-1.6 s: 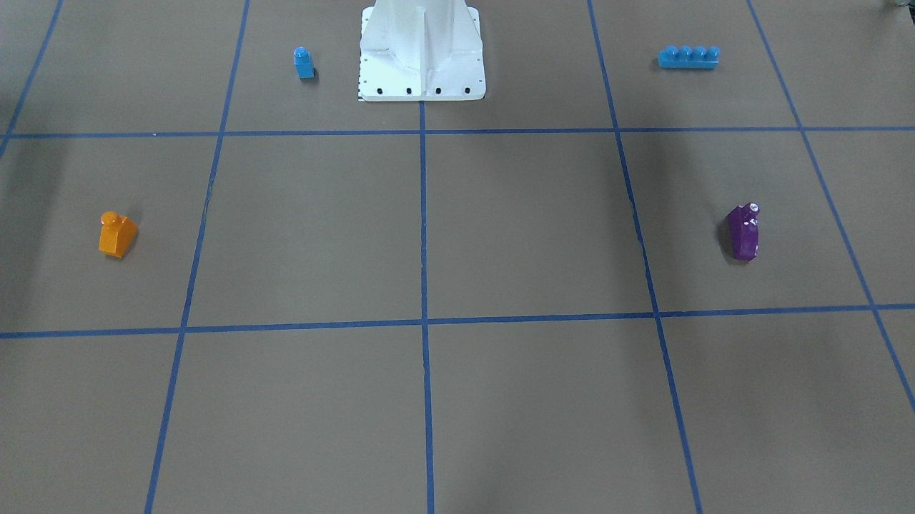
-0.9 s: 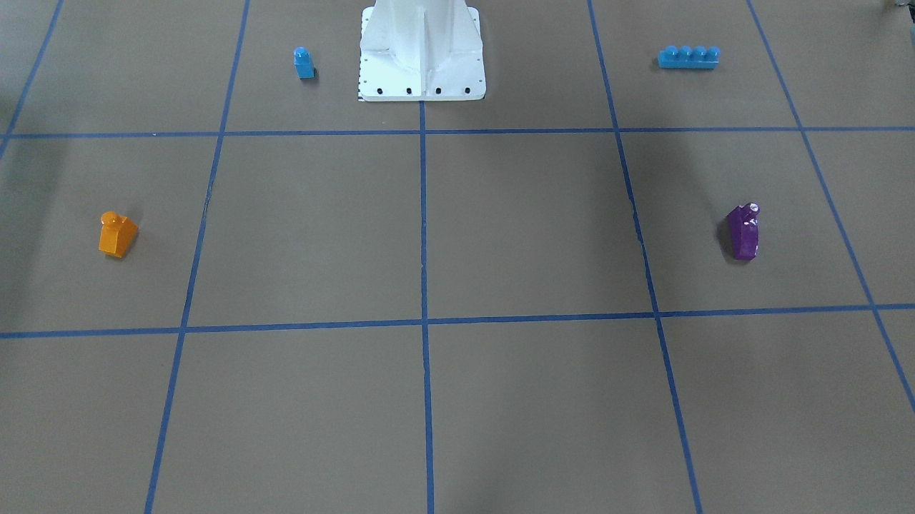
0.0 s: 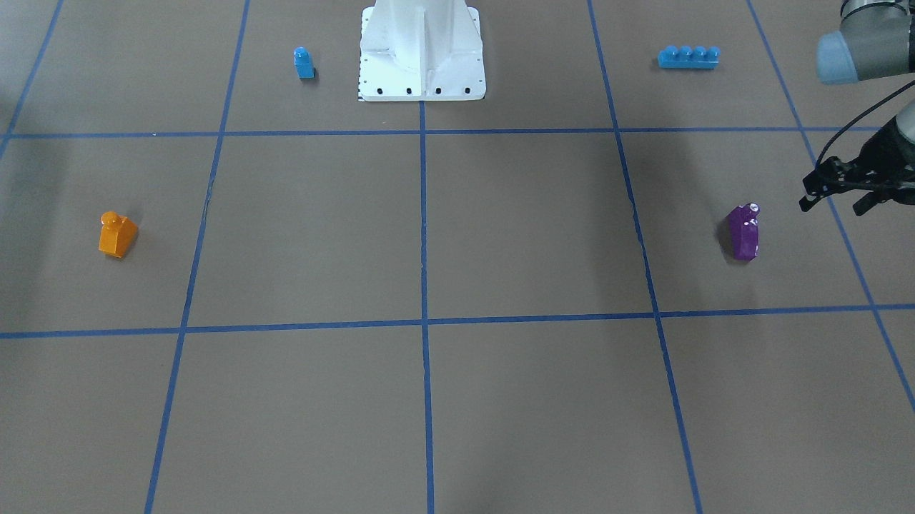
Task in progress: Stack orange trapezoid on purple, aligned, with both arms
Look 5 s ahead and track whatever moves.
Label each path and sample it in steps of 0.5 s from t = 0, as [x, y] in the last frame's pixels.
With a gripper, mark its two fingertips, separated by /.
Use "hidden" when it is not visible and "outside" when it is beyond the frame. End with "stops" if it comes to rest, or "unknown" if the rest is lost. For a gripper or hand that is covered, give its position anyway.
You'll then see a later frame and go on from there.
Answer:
purple trapezoid block: [743, 233] [743, 233] [743, 233] [692, 240] [641, 248] [562, 257] [473, 267] [422, 273] stops
robot's left gripper: [851, 211]/[801, 207] [791, 217]/[744, 215] [758, 218]/[717, 215] [731, 218]/[715, 217] [667, 233]/[649, 229] [533, 236]/[514, 232] [446, 256]/[428, 252] [433, 258]/[416, 254] [438, 258]/[412, 252] [446, 259]/[396, 247] [458, 242]/[402, 232]
robot's right gripper: outside outside outside outside outside outside outside outside outside outside [18, 213]/outside

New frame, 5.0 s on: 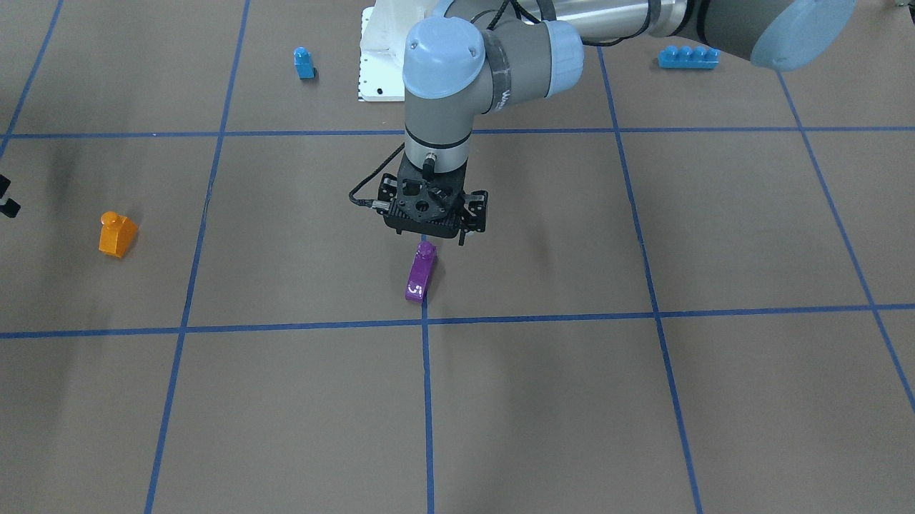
orange trapezoid block: [117, 234] [117, 234] [117, 234] [130, 235] [160, 238] [190, 240] [261, 243] [363, 247] [397, 248] [411, 249] [412, 252]
robot's left gripper: [458, 242]/[402, 232] [463, 233]/[405, 222] [465, 233]/[407, 222] [467, 233]/[409, 222] [471, 231]/[413, 220] [543, 238]/[485, 225] [667, 249]/[608, 235] [713, 250]/[652, 237] stops
robot's right gripper: [18, 213]/outside [97, 219]/[47, 219] [133, 225]/[84, 223] [141, 231]/[96, 228] [132, 230]/[111, 228] [176, 234]/[157, 232] [292, 234]/[271, 233] [387, 240]/[367, 235] [421, 246]/[402, 241] [431, 248]/[414, 241] [436, 252]/[419, 244]

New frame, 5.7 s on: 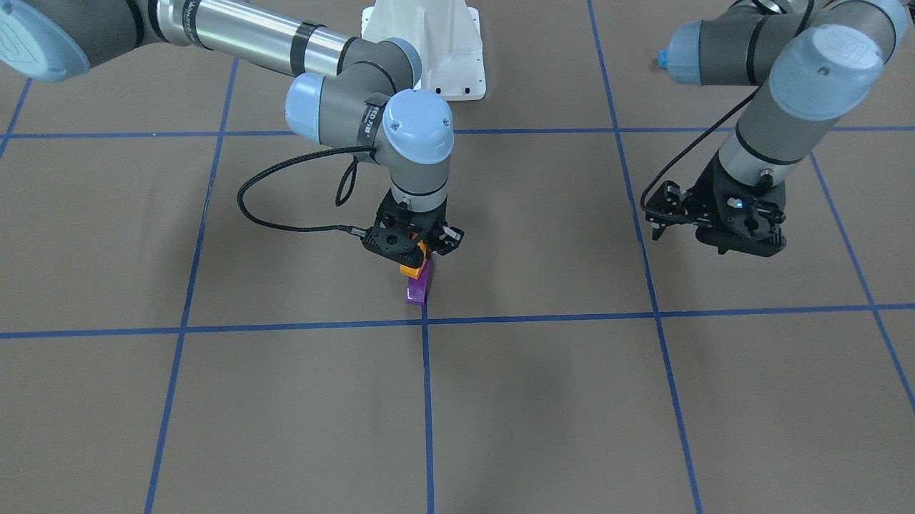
robot's left gripper: [716, 249]/[656, 236] [716, 250]/[657, 237] [717, 251]/[657, 238] [717, 251]/[658, 238] [717, 250]/[657, 237] [756, 240]/[696, 225] [887, 219]/[825, 200] outside/[903, 180] outside stops
robot's right gripper: [430, 256]/[413, 249] [431, 257]/[414, 250] [434, 259]/[417, 253] [434, 262]/[416, 257] [450, 266]/[406, 254] [416, 272]/[363, 259] [231, 285]/[172, 281] outside outside outside outside

